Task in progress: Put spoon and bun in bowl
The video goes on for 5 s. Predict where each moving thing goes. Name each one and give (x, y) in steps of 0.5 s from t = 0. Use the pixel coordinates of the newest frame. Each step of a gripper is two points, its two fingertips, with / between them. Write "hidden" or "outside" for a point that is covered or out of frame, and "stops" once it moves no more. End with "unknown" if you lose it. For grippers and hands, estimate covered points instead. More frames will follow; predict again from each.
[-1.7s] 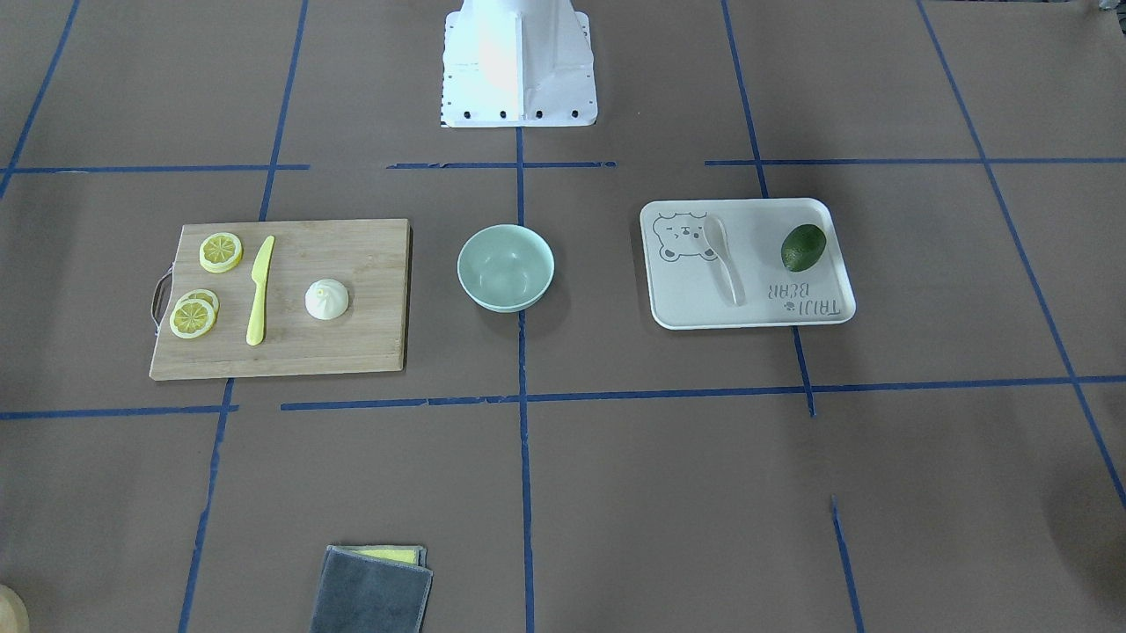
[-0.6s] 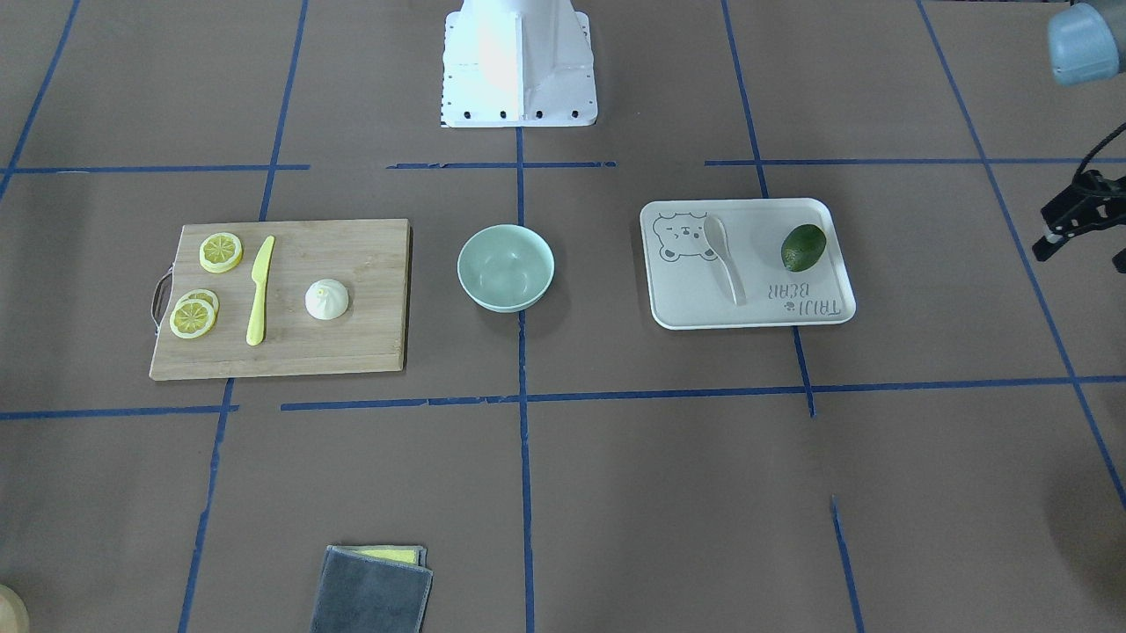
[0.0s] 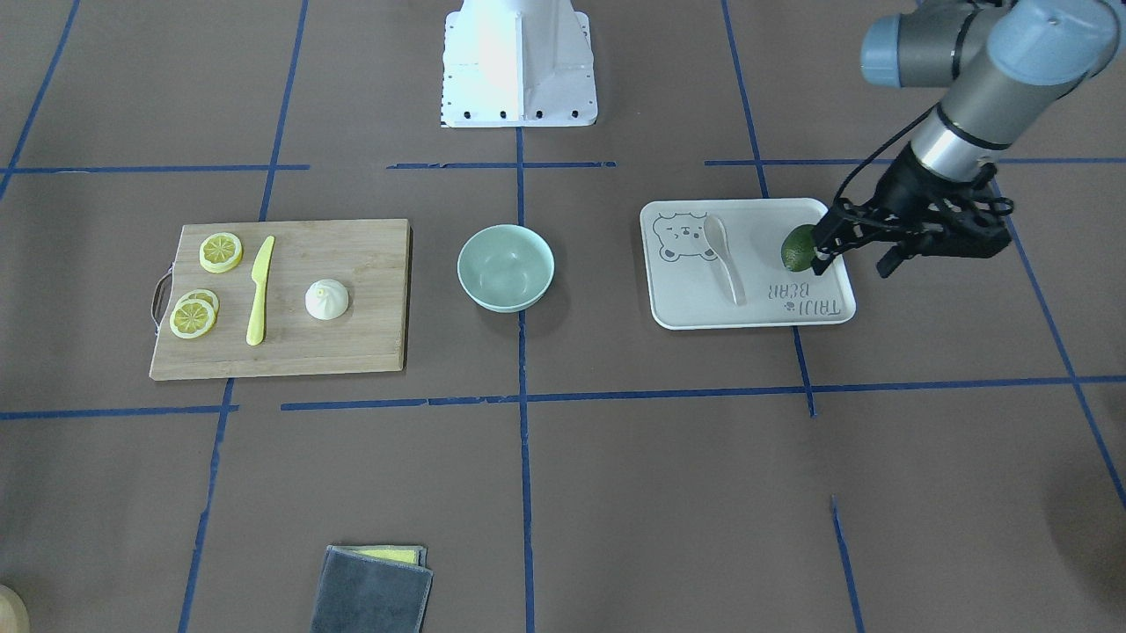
white spoon: (723, 255) (723, 255) (723, 255) (723, 255) (723, 255) (706, 254) (666, 251) (626, 250) (584, 264) (543, 278) (514, 288)
robot's left gripper: (880, 274)/(819, 271) (778, 284)/(724, 289) (758, 284)/(709, 290) (744, 274)/(702, 281) (737, 275)/(712, 279) (733, 272)/(721, 274) (714, 255)/(704, 257) (641, 282)/(631, 284) (578, 302)/(569, 304) (536, 297)/(527, 299) (540, 296)/(510, 300)
robot's right gripper: outside outside outside outside outside outside outside (63, 263)/outside (175, 286)/(101, 293) (236, 285)/(165, 290) (287, 284)/(218, 287)

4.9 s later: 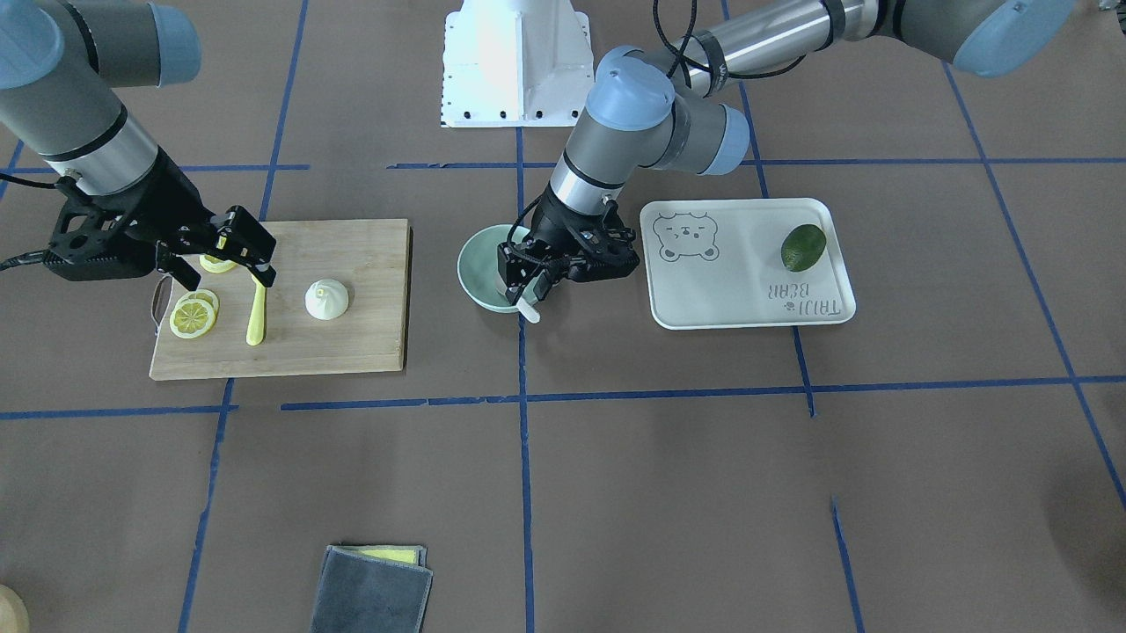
round white bun: (326, 299) (326, 299) (326, 299) (326, 299) (326, 299) (324, 299) (337, 296) (385, 284) (433, 273) (454, 268) (476, 264)
robot's left gripper: (535, 300)/(514, 302) (590, 281)/(534, 287) (712, 268)/(646, 277) (824, 278)/(755, 290) (854, 284)/(784, 297) (855, 285)/(785, 297) (856, 286)/(786, 299) (897, 290)/(822, 300) (1026, 294)/(939, 294) (1124, 289)/(1029, 283) outside/(1065, 278)
robot's right gripper: (268, 284)/(199, 287) (320, 287)/(254, 288) (345, 294)/(282, 293) (370, 286)/(311, 287) (363, 294)/(304, 294) (346, 306)/(291, 305) (335, 305)/(316, 305) (345, 296)/(336, 297) (437, 276)/(430, 277) (505, 264)/(497, 265) (533, 255)/(484, 261)

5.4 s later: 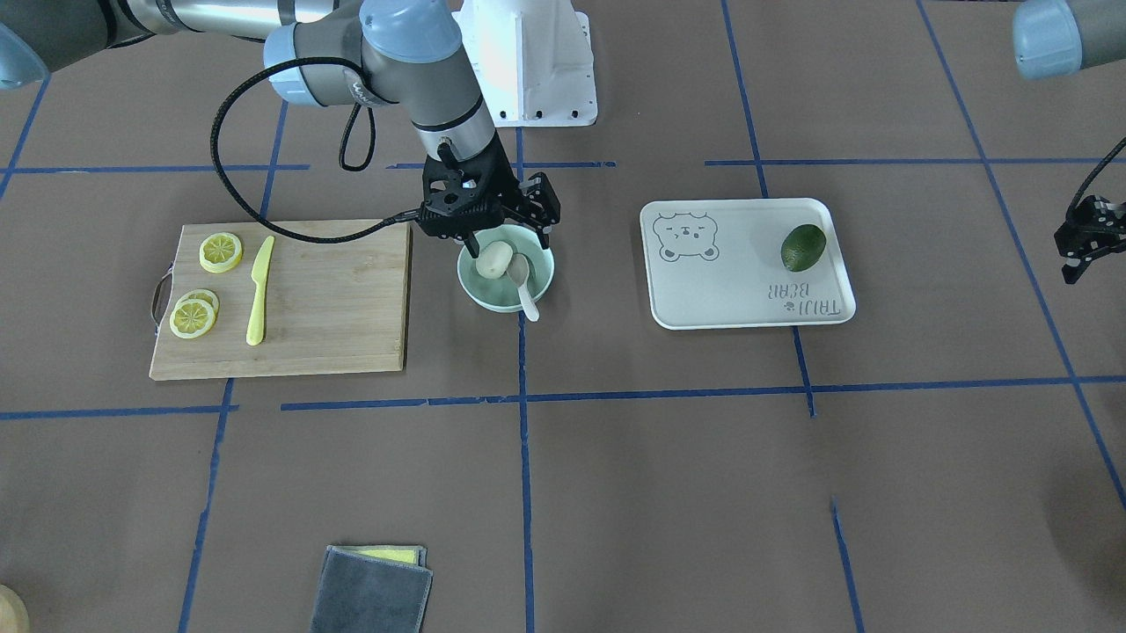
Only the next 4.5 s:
robot's left gripper: outside/(1073, 280) outside/(1104, 273) outside outside outside outside outside outside stops
robot's right gripper: (544, 249)/(480, 257) (462, 273)/(391, 280) (276, 287)/(195, 300) (44, 295)/outside outside outside outside outside stops

